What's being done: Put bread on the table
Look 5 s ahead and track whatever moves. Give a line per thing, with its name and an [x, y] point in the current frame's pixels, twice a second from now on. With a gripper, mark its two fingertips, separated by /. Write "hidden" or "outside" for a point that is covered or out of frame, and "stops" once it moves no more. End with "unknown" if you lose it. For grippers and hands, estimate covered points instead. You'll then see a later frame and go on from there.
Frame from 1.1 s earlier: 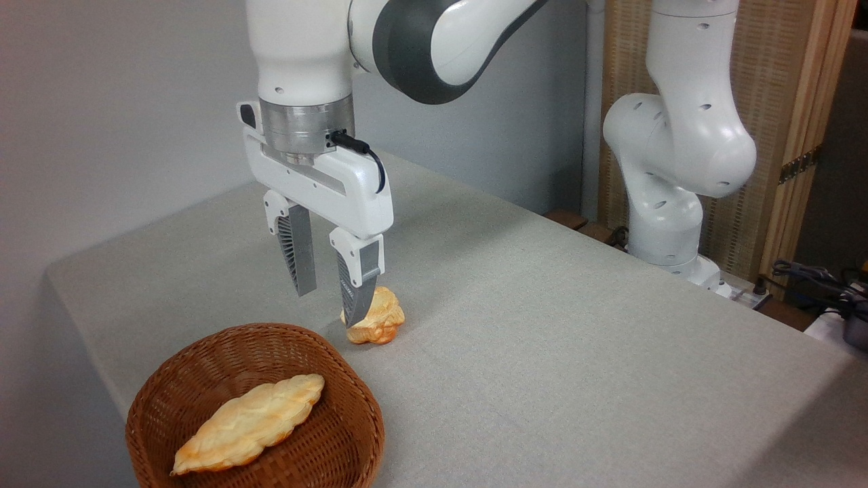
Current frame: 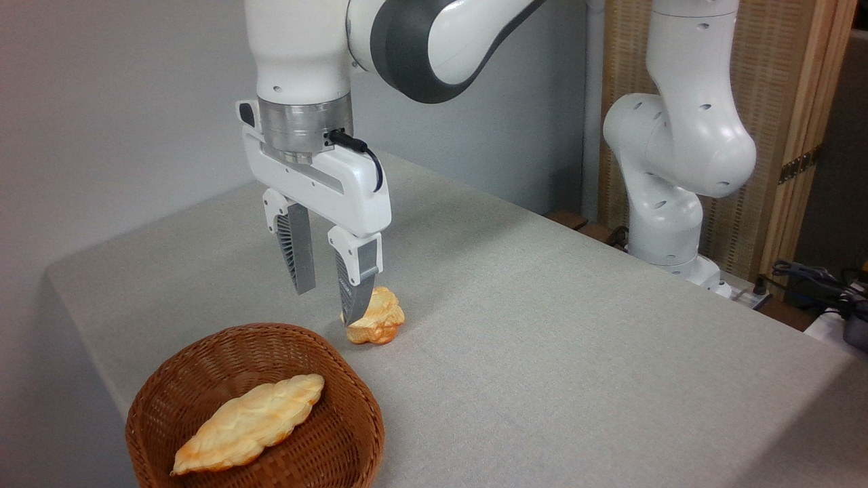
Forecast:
long braided bread: [250, 424] [250, 424] [250, 424] [250, 424] [249, 425] [247, 428] [240, 420] [266, 365] [347, 334] [406, 328] [424, 333]
robot gripper: [305, 291]/[351, 323] [282, 301]/[334, 331] [242, 354]/[293, 387] [237, 399]/[285, 435] [238, 409]/[283, 446] [236, 405]/[274, 438] [235, 401]/[259, 423] [261, 344]/[286, 365] [340, 318]/[364, 336] [401, 315]/[425, 333] [417, 323]/[442, 341]

